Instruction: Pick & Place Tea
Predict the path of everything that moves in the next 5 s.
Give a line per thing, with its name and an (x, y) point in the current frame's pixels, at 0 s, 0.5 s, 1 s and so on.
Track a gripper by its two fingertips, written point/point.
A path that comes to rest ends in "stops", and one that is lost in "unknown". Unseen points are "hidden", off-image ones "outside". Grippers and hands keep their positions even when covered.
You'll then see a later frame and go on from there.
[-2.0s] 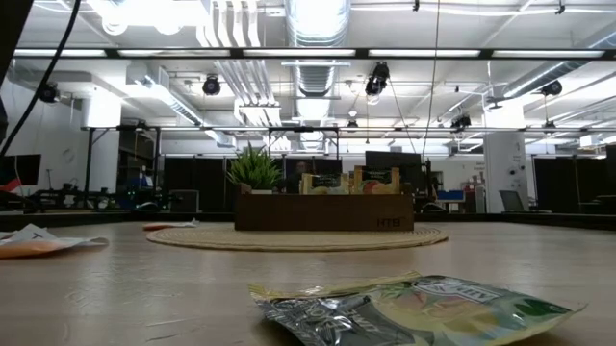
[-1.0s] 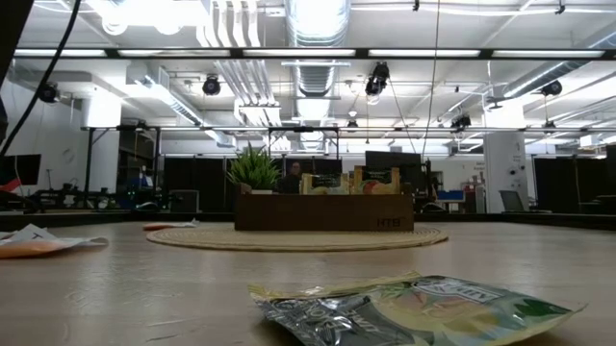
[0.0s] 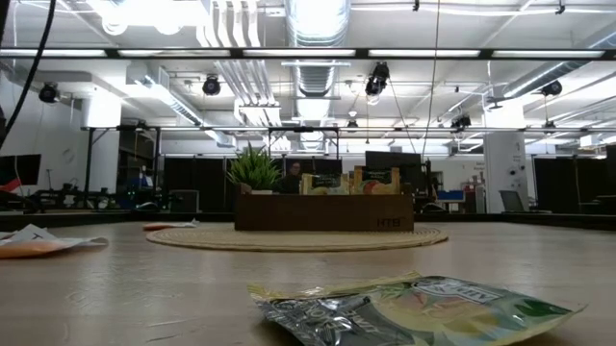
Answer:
yellow lemon tea packet: hidden hidden hidden hidden hidden hidden hidden hidden (349, 32) (340, 85) (330, 137)
robot's left gripper: outside outside outside outside outside outside outside outside (338, 37)/(338, 37) (323, 111)/(323, 111) (313, 145)/(313, 145)

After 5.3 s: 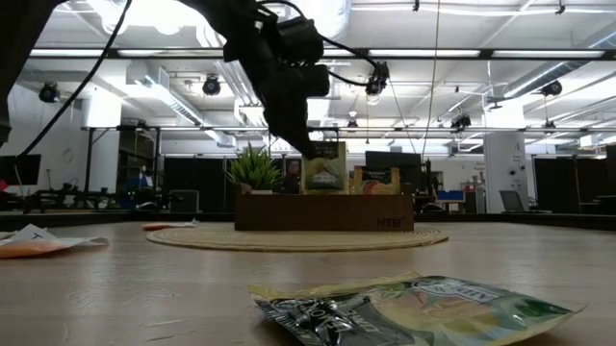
yellow lemon tea packet: (324, 168) (324, 175) (323, 181) (322, 185) (322, 185) (322, 185) (321, 189) (319, 194) (317, 195) stops
robot's left gripper: (310, 153)/(310, 153) (310, 159)/(310, 159) (311, 164)/(311, 162) (310, 165)/(311, 162) (323, 134)/(324, 131) (328, 170)/(328, 170) (324, 197)/(324, 197) (324, 200)/(324, 200) (323, 199)/(323, 199) (322, 205)/(322, 205) (317, 221)/(317, 221)

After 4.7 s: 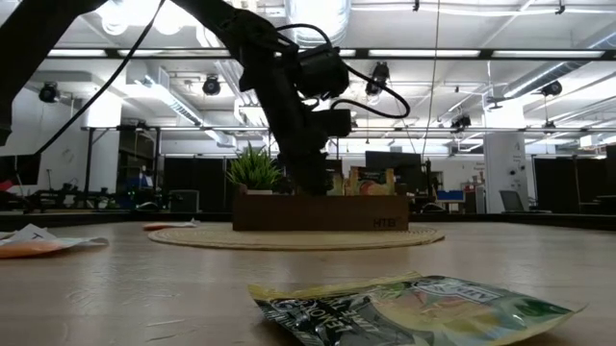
wooden tea organizer box: (321, 211) (321, 211) (319, 211) (317, 211) (313, 211) (312, 211) stops
robot's left gripper: (318, 214)/(318, 214) (321, 217)/(321, 217) (320, 207)/(320, 207) (326, 193)/(326, 193) (317, 199)/(317, 199) (314, 200)/(314, 200) (313, 201)/(313, 201) (314, 201)/(315, 202) (312, 199)/(314, 200) (315, 186)/(316, 185) (311, 170)/(312, 169)

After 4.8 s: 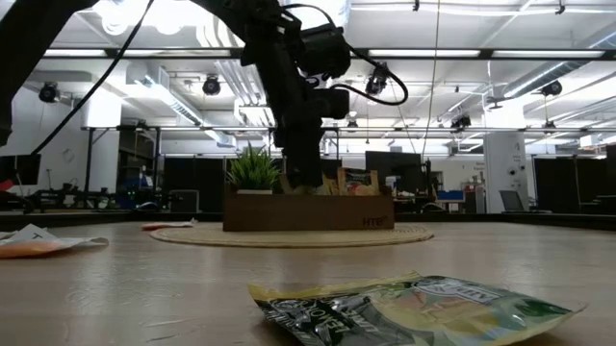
robot's left gripper: (315, 182)/(317, 182) (307, 144)/(309, 141) (306, 94)/(308, 87) (283, 33)/(284, 17) outside outside outside outside outside outside outside
robot's right gripper: outside outside outside outside outside outside outside outside outside (407, 140)/(426, 162) (447, 235)/(466, 237)

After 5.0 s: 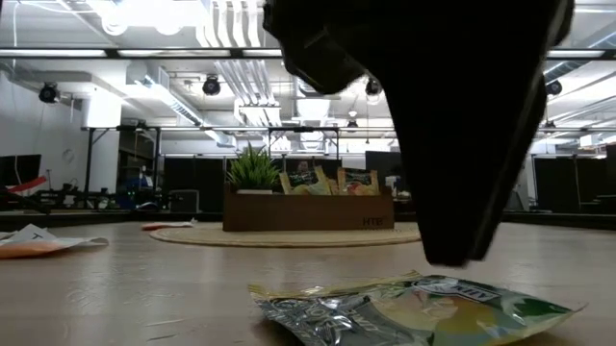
yellow lemon tea packet: (408, 312) (409, 310) (410, 308) (395, 304) (329, 54) hidden hidden hidden hidden hidden hidden
robot's right gripper: (447, 235)/(466, 237) (478, 321)/(493, 304) (480, 342)/(487, 332) (437, 288)/(437, 288) (352, 67)/(352, 68) outside outside outside outside outside outside

